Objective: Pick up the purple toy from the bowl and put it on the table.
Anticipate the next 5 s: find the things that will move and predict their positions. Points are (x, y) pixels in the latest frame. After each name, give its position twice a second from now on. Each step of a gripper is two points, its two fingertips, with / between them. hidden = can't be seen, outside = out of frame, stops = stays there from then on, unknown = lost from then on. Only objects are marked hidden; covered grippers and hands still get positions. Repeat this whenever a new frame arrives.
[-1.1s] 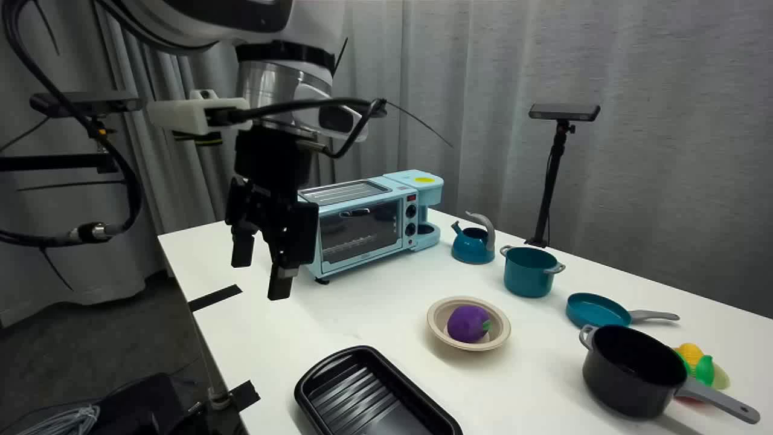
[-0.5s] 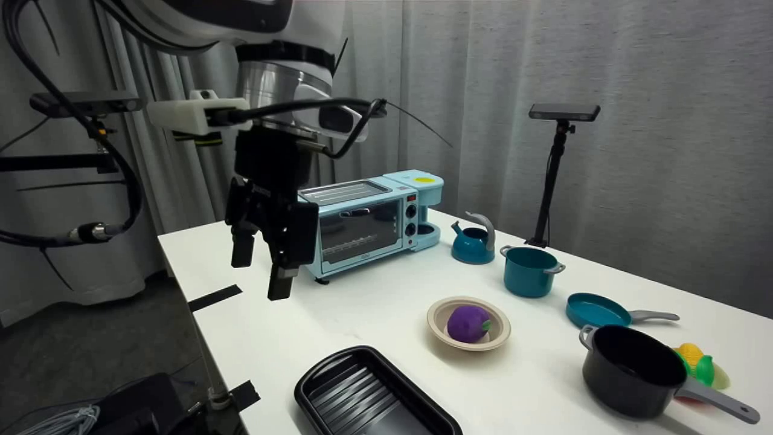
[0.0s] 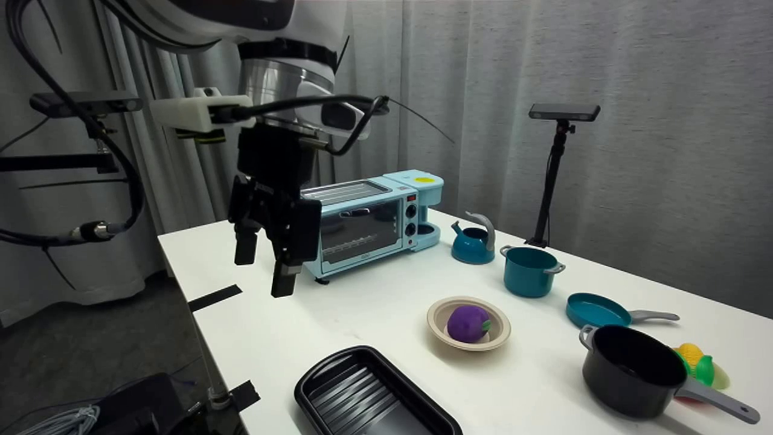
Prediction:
purple toy eggplant: (469, 324) (469, 324) (469, 324) (469, 324) (469, 324) (468, 324) (462, 320) (470, 309) (436, 301) (402, 292) (364, 298)
gripper: (282, 295)/(246, 266) (352, 268)/(312, 245) (436, 273)/(393, 254) (492, 295)/(449, 276) (505, 310)/(464, 293) (490, 314)/(452, 298) (478, 328)/(454, 317) (482, 311)/(472, 306) (476, 266)/(466, 263) (430, 271)/(420, 268) (368, 302)/(358, 299)

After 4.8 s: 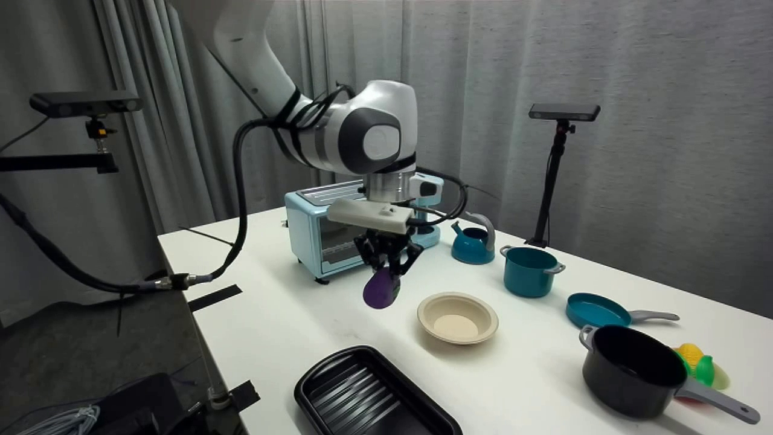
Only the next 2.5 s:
purple toy eggplant: (382, 288) (338, 315) (322, 323) (315, 324) stops
gripper: (392, 289)/(382, 286) (344, 316)/(335, 314) (339, 321)/(315, 314) (342, 295)/(302, 281) (347, 281)/(306, 267) (347, 281)/(306, 267)

